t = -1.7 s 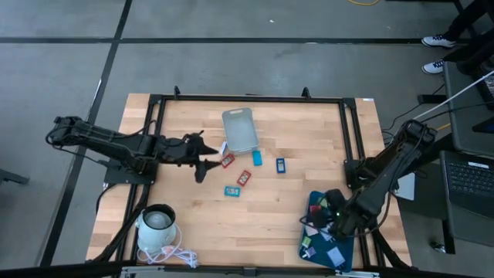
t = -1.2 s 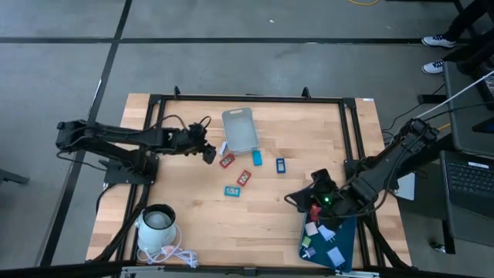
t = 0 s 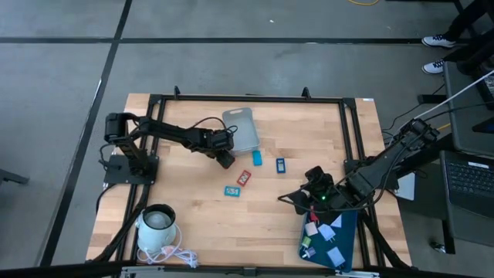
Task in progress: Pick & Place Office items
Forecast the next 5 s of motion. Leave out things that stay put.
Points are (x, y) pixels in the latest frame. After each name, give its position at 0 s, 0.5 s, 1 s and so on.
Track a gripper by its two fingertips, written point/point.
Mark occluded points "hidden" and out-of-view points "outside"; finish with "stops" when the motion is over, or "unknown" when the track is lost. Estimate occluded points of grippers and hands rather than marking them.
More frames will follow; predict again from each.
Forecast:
white eraser: hidden hidden hidden (235, 124) (236, 124) (238, 126) (243, 131) (246, 135) stops
robot's left gripper: (220, 151)/(225, 155) (225, 149)/(227, 151) (230, 141)/(232, 142) (231, 128)/(233, 129) (232, 122)/(233, 123) (233, 118)/(237, 122) (231, 136)/(234, 141) (219, 143)/(226, 150) (220, 157)/(226, 166) stops
robot's right gripper: (288, 195)/(301, 187) (288, 196)/(301, 186) (287, 195)/(299, 185) (275, 177)/(288, 171) (267, 152)/(278, 151) (264, 148)/(276, 148) (261, 148)/(272, 147) (258, 163)/(267, 157) stops

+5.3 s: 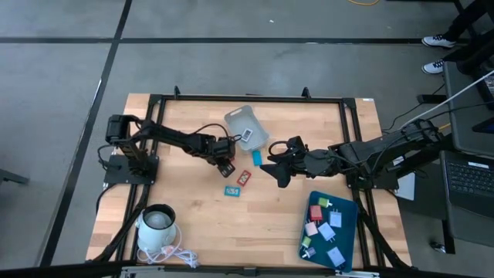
red eraser: (228, 161) (240, 158) (248, 125) (239, 115) (244, 116) (245, 120) (242, 120) hidden (239, 121) hidden (239, 121)
robot's left gripper: (222, 160)/(227, 165) (235, 161)/(239, 164) (246, 124)/(249, 127) (232, 120)/(236, 122) (238, 114)/(241, 119) (238, 119)/(241, 124) (236, 119)/(239, 124) (240, 120)/(244, 128) (253, 114)/(256, 124) (266, 149)/(268, 160) (276, 152)/(281, 159)
robot's right gripper: (260, 167)/(268, 158) (260, 166)/(267, 157) (259, 164)/(267, 155) (259, 163)/(266, 154) (258, 162)/(266, 155) (258, 165)/(265, 157) (258, 165)/(265, 157) (258, 165)/(265, 157) (258, 165)/(265, 157) (259, 165)/(266, 156) (310, 156)/(316, 144)

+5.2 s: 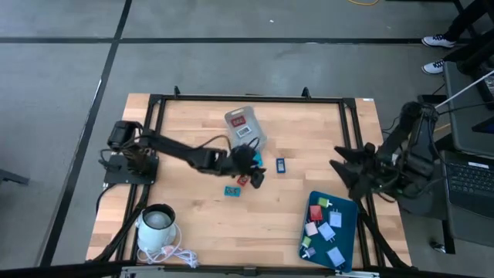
red eraser: (244, 178) (244, 178) (244, 178) (244, 179) (245, 180) (245, 181) hidden (260, 141) (252, 142) (246, 142) (244, 140)
robot's left gripper: (260, 161)/(267, 168) (246, 166)/(254, 171) (238, 164)/(247, 170) (238, 173)/(248, 179) (239, 177)/(248, 184) (238, 179)/(242, 183) (262, 175)/(266, 178) (250, 127)/(255, 130) (239, 135)/(243, 139) (242, 141)/(246, 145) (241, 138)/(244, 142)
robot's right gripper: (329, 159)/(335, 146) (329, 188)/(328, 171) (339, 188)/(336, 166) (339, 188)/(336, 166) (340, 191)/(335, 169) (340, 191)/(335, 169) (339, 189)/(336, 166) stops

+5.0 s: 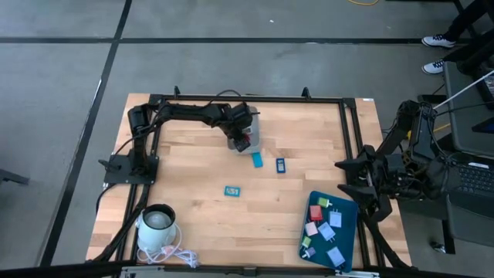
teal eraser with label: (232, 192) (232, 192) hidden hidden (232, 192) (234, 192) (243, 180) (255, 165) (265, 153) hidden hidden
robot's left gripper: (241, 138)/(244, 142) (253, 133)/(258, 141) (258, 145)/(260, 155) (234, 181)/(235, 194) (233, 178)/(233, 191) (235, 181)/(234, 193) (234, 187)/(234, 199) (239, 193)/(239, 195) (268, 139)/(269, 141) (259, 107)/(261, 108) (255, 120)/(256, 121)

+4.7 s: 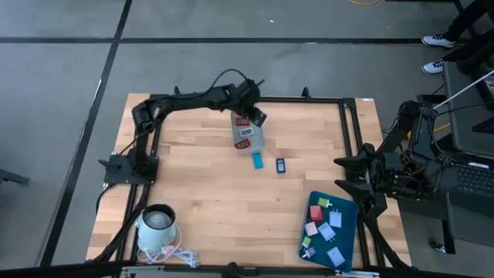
teal eraser: (258, 161) (258, 161) (258, 161) (258, 161) (258, 161) hidden hidden hidden hidden hidden (278, 161)
robot's left gripper: (259, 114)/(260, 115) (254, 121)/(256, 122) (254, 119)/(257, 122) (258, 114)/(264, 119) (265, 137)/(267, 146) (259, 171)/(252, 182) (259, 159)/(248, 168) (261, 156)/(251, 165) (262, 160)/(251, 168) (252, 169)/(247, 174) (294, 153)/(293, 161)
robot's right gripper: (336, 181)/(334, 161) (336, 181)/(334, 161) (336, 181)/(334, 161) (336, 181)/(334, 161) (336, 181)/(334, 161) (336, 181)/(334, 161) (336, 182)/(334, 162) (335, 177)/(335, 158) (336, 175)/(335, 157) (333, 171)/(334, 154) (332, 170)/(333, 152)

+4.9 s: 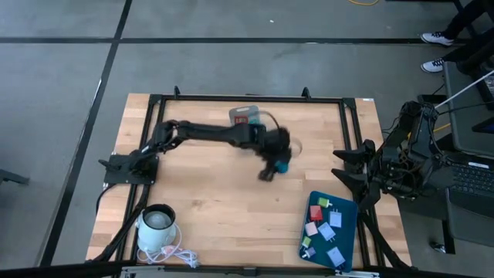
teal eraser: (281, 165) (268, 146) (256, 126) (246, 110) (249, 132) (254, 142) stops
robot's left gripper: (282, 166)/(280, 173) (308, 99)/(310, 105) (260, 98)/(263, 102) (245, 108)/(248, 112) (247, 116)/(251, 119) (248, 112)/(252, 115) (253, 119)/(255, 125) (249, 120)/(251, 127) (247, 138)/(245, 147) (261, 115)/(262, 126) (221, 78)/(226, 88)
robot's right gripper: (332, 170)/(334, 152) (330, 178)/(330, 160) (329, 179)/(329, 161) (329, 174)/(330, 158) (329, 174)/(330, 158) (329, 174)/(330, 158) (331, 163)/(335, 149) (327, 150)/(333, 140) (321, 136)/(331, 128) (320, 135)/(328, 128) (309, 133)/(319, 127)

